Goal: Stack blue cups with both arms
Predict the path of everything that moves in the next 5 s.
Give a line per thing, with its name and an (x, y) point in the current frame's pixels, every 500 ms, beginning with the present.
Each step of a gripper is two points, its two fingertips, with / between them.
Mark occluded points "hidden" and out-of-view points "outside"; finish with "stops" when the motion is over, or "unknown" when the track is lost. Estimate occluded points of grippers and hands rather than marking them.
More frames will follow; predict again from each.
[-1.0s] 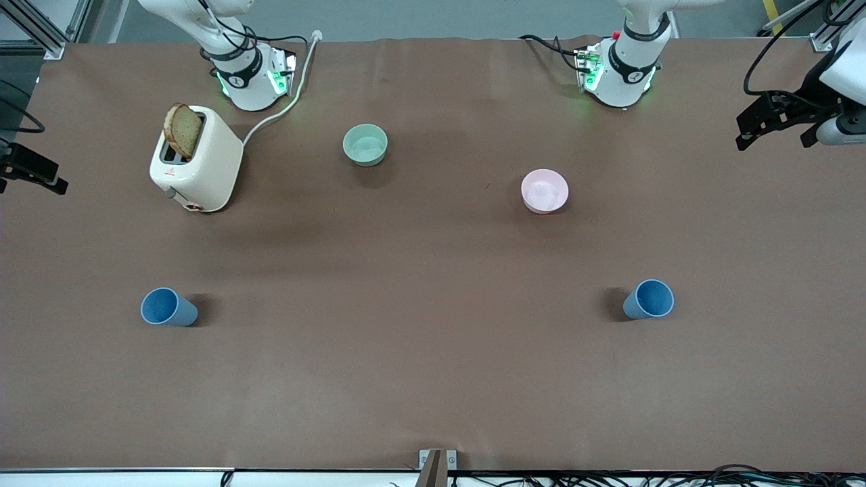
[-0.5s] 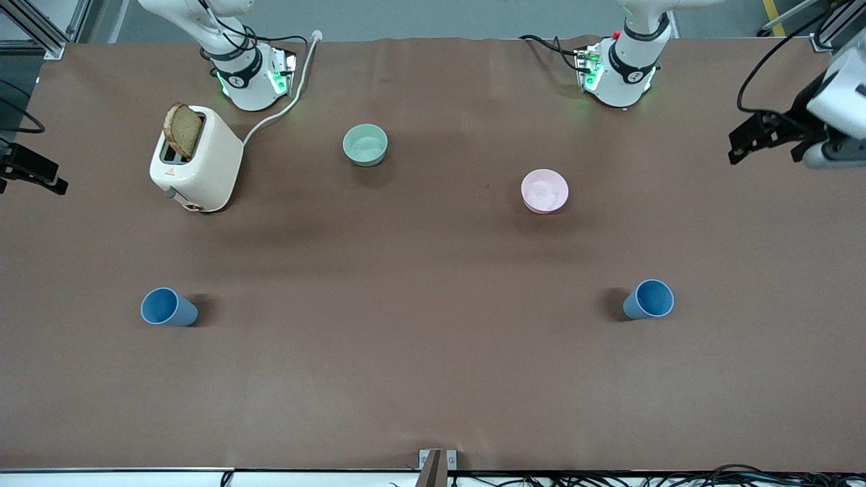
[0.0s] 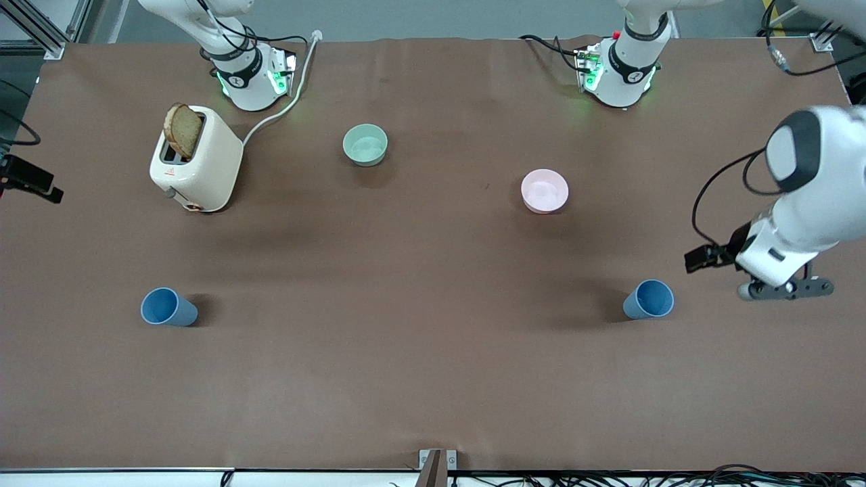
blue cup: (169, 307) (169, 307) (169, 307) (169, 307) (169, 301) (168, 295) (171, 288) (251, 273) (331, 259) (406, 246) (428, 242)
blue cup: (648, 299) (648, 299) (648, 299) (627, 298) (572, 287) (513, 274) (457, 262) (455, 260) stops
robot's left gripper: (688, 270)/(733, 267) (670, 296)/(706, 292) (655, 295)/(672, 294) (644, 297)/(646, 296) (534, 268)/(535, 268) (463, 251)/(465, 250) (468, 273)/(488, 263) (612, 258)/(659, 238) (707, 204)/(765, 194) (745, 161)/(804, 155) (737, 169)/(796, 164)
robot's right gripper: (0, 195)/(56, 198) (14, 255)/(65, 260) (83, 307)/(123, 308) (121, 312)/(154, 311) (145, 308)/(155, 307) (141, 308)/(142, 308) (149, 286)/(151, 286) (242, 262)/(244, 262) (337, 237)/(339, 237) (386, 241)/(388, 242) (407, 240)/(409, 241)

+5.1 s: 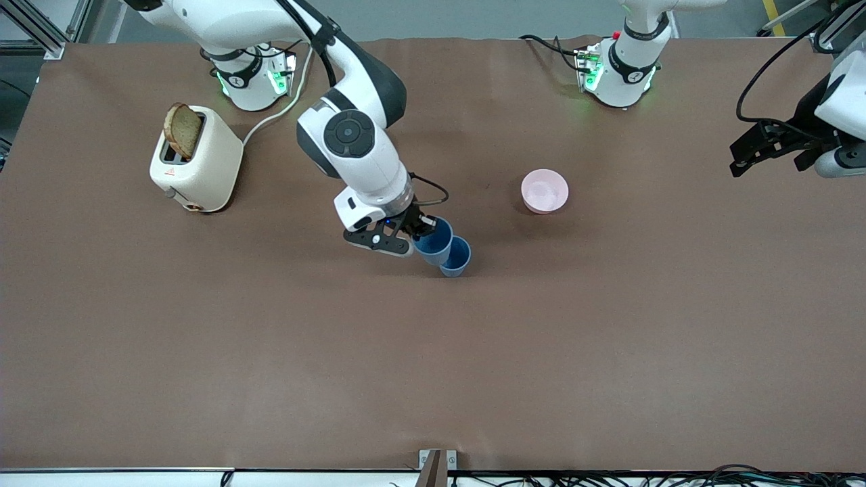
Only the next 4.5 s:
blue cup: (434, 241) (445, 242) (453, 243) (452, 246) stops
robot's left gripper: (736, 172)/(794, 167) (733, 182)/(791, 177) (735, 190)/(793, 185) (732, 193)/(791, 188) (725, 188)/(783, 185) (726, 187)/(785, 183) (727, 187)/(785, 183) (726, 187)/(785, 183) (726, 185)/(785, 185) (719, 184)/(778, 184)
robot's right gripper: (416, 236)/(417, 236) (430, 232)/(432, 232) (436, 238)/(438, 238) (433, 242)/(434, 242) (419, 249)/(440, 252) (329, 252)/(374, 261) (132, 237)/(185, 245) (20, 183)/(77, 191) outside/(54, 156) (2, 148)/(59, 153)

